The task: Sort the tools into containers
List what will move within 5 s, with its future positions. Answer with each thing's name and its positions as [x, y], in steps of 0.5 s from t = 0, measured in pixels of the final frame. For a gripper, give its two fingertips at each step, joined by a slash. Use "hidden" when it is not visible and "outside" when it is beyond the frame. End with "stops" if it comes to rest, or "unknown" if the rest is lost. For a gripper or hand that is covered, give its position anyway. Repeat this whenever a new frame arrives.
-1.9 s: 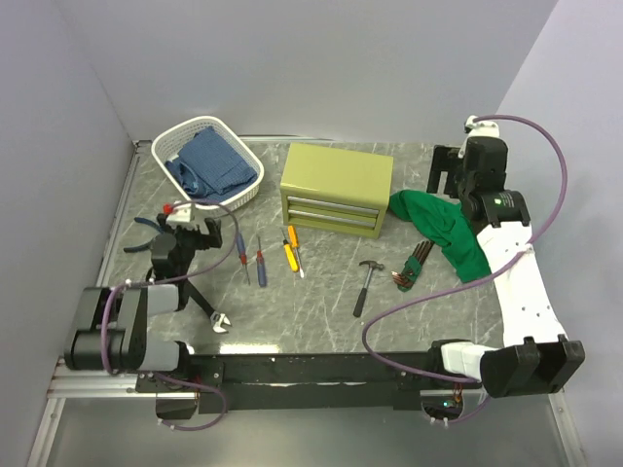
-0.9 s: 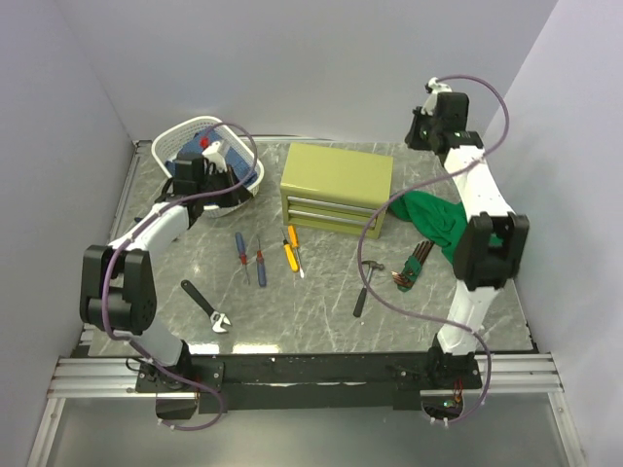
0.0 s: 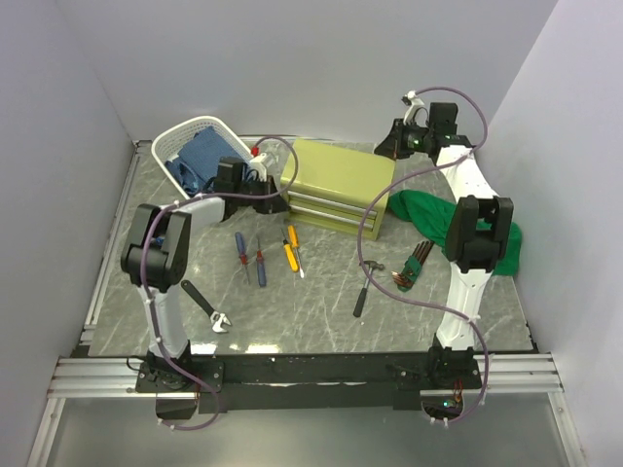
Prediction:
olive green tool chest: [337, 189] [345, 188] [348, 188] [351, 187] stops
first drawer of the tool chest: [337, 190] [343, 188] [346, 187] [349, 186] stops
second drawer of the tool chest: [336, 201] [342, 198] [345, 198] [348, 197] stops
robot's left gripper: [290, 208]/[290, 208] [299, 187]/[299, 187] [304, 183]/[304, 183] [308, 175]/[308, 175] [311, 173]/[314, 174] [275, 174]/[283, 172] [275, 194]/[279, 187] [310, 192]/[311, 185] [323, 189]/[324, 184] [325, 190]/[326, 184] [327, 192]/[328, 186]
robot's right gripper: [374, 152]/[374, 152] [377, 177]/[377, 177] [379, 181]/[379, 181] [385, 184]/[385, 184] [387, 184]/[388, 184] [402, 145]/[411, 144] [378, 135]/[386, 132] [358, 149]/[366, 147] [358, 166]/[366, 164] stops

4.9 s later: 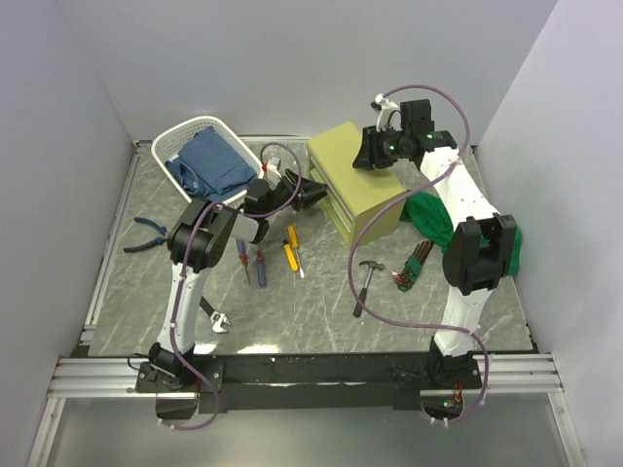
first drawer of the tool chest: [353, 184] [353, 184] [354, 183] [355, 183] [340, 188] [326, 194] stops
blue and red screwdriver: [243, 255] [243, 255] [243, 255] [243, 255] [243, 255] [243, 255] [243, 255] [244, 255] [245, 256] [241, 257] [263, 221]
robot's left gripper: [327, 193]/[328, 187] [328, 190]/[330, 185] [328, 189]/[330, 183] [332, 185]/[333, 181] [318, 186]/[318, 186] [297, 196]/[297, 196] [276, 204]/[281, 196] [234, 223]/[246, 217] [227, 247]/[240, 244] [239, 244]/[243, 243] [265, 204]/[265, 204]

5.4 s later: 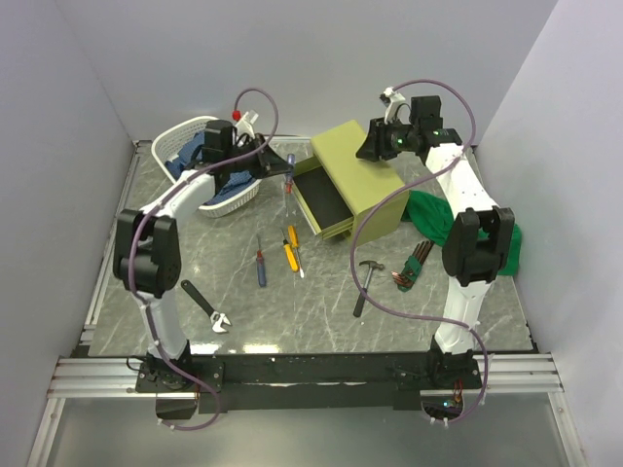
blue and red screwdriver: [289, 181] [308, 188] [320, 200] [319, 204] hidden [311, 207] stops
blue and red screwdriver: [261, 264] [261, 264] [261, 264] [261, 264] [260, 263] [257, 252] [272, 210] [304, 170] [315, 180] [318, 195] [311, 198]
robot's left gripper: [292, 169]/[292, 169] [308, 170]/[311, 166] [285, 168]/[292, 157] [256, 223]/[269, 220] [246, 261]/[259, 260] [260, 259]/[260, 259] [276, 189]/[276, 189] [305, 175]/[306, 175] [314, 179]/[314, 179] [294, 177]/[301, 164] [262, 227]/[272, 222]

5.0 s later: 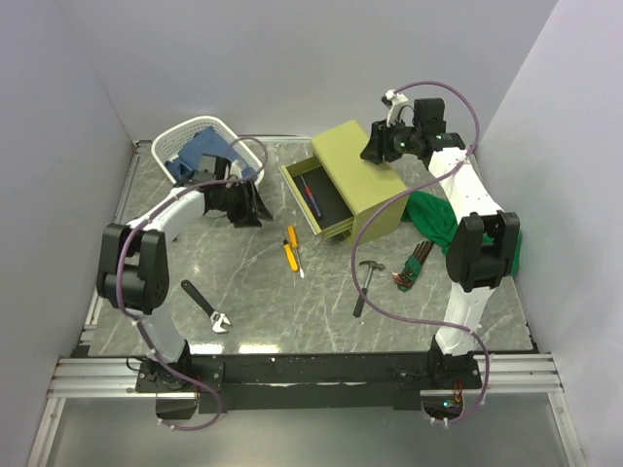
yellow-handled screwdriver: [289, 252] [289, 252] [289, 246] [287, 214] [286, 181] [308, 182] [327, 197] [325, 199] [320, 202] stops
orange flathead screwdriver: [296, 248] [296, 248] [296, 248] [296, 248] [296, 248] [296, 248] [296, 248] [296, 248] [296, 248] [292, 249] [267, 246]
robot's left gripper: [262, 224]/[272, 218] [281, 233]/[287, 231] [285, 253]/[295, 251] [284, 260]/[287, 259] [270, 205]/[270, 205] [305, 185]/[305, 185] [307, 185]/[316, 174] [258, 198]/[271, 192] [272, 231]/[285, 226] [284, 234]/[292, 231] [256, 241]/[257, 241]
robot's right gripper: [362, 157]/[373, 153] [362, 157]/[372, 153] [364, 156]/[375, 153] [365, 154]/[376, 152] [366, 154]/[377, 152] [374, 159]/[386, 157] stops

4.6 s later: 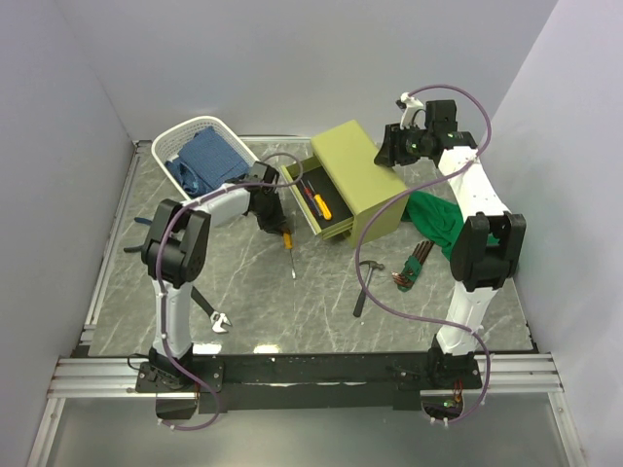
first drawer of the tool chest: [323, 196] [323, 196] [323, 196] [323, 196] [323, 196] [323, 196] [334, 191] [347, 186] [355, 183] stops
blue and red screwdriver: [311, 198] [311, 198] [311, 198] [311, 198] [311, 198] [311, 198] [322, 195] [331, 193] hidden hidden hidden
yellow-handled screwdriver: [319, 202] [319, 202] [319, 202] [319, 202] [319, 202] [319, 202] [329, 199] [338, 196] hidden hidden hidden
orange flathead screwdriver: [289, 250] [259, 244] [290, 201] [310, 199] [315, 200] [313, 199] [322, 195] [331, 191] hidden hidden hidden
robot's left gripper: [284, 233]/[286, 233] [255, 225]/[256, 224] [286, 172]/[287, 172] [304, 175]/[309, 168] [271, 177]/[283, 161] [264, 211]/[265, 210] [304, 207]/[304, 207] [332, 194]/[332, 194] [324, 201]/[332, 198] [299, 208]/[308, 199] [323, 199]/[328, 189]
robot's right gripper: [376, 161]/[388, 159] [376, 161]/[387, 159] [376, 161]/[388, 159] [376, 161]/[388, 159] [377, 162]/[388, 159] [381, 159]/[394, 157] [403, 171]/[411, 171] [394, 176]/[397, 176] [392, 179]/[398, 179] [400, 158]/[413, 157] [375, 159]/[385, 156]

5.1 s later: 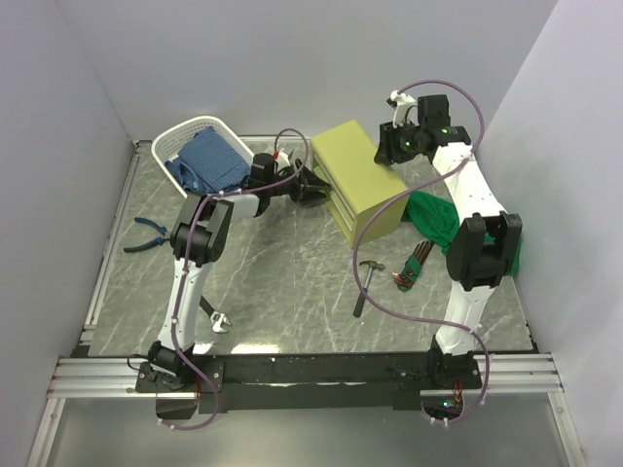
olive green tool chest: [357, 184] [357, 184] [350, 188] [336, 193] [346, 187] [353, 185] [347, 187] stops
first drawer of the tool chest: [355, 183] [355, 183] [348, 187] [334, 192] [344, 185] [351, 183] [347, 184] stops
second drawer of the tool chest: [354, 194] [354, 194] [347, 198] [333, 203] [343, 197] [350, 195] [329, 203] [313, 209] stops
robot's left gripper: [326, 196]/[330, 187] [331, 193]/[333, 189] [319, 199]/[320, 196] [306, 205]/[307, 202] [318, 189]/[319, 187] [324, 189]/[326, 187] [305, 198]/[307, 196] [284, 205]/[285, 203] [270, 217]/[277, 211] [239, 204]/[252, 207] [211, 271]/[207, 292]
robot's right gripper: [374, 160]/[384, 156] [373, 161]/[383, 157] [364, 165]/[372, 161] [350, 166]/[356, 163] [330, 165]/[334, 163] [326, 168]/[328, 167] [338, 156]/[339, 156] [340, 156]/[341, 155] [340, 154]/[342, 154] [343, 154]/[349, 151] [363, 154]/[376, 152]

